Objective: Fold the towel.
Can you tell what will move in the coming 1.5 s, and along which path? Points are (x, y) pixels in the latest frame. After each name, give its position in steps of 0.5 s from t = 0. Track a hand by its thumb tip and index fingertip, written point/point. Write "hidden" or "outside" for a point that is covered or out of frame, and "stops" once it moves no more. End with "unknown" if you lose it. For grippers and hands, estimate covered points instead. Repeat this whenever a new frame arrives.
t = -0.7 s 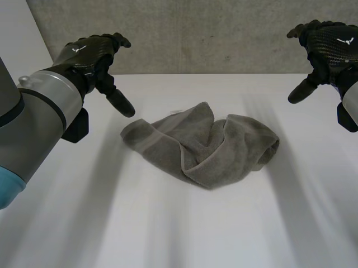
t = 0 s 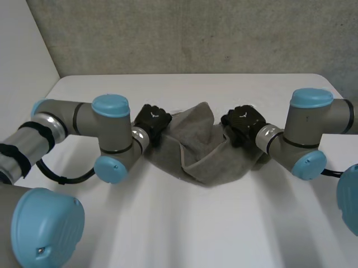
gray towel: (202, 146) (213, 154) (226, 172) (229, 179)
left robot hand: (154, 145)/(169, 121) (134, 145)/(149, 117) (131, 151)/(145, 122) (153, 151)/(168, 128)
right robot hand: (235, 144)/(224, 124) (263, 151)/(250, 134) (286, 187)/(272, 168) (285, 195)/(271, 177)

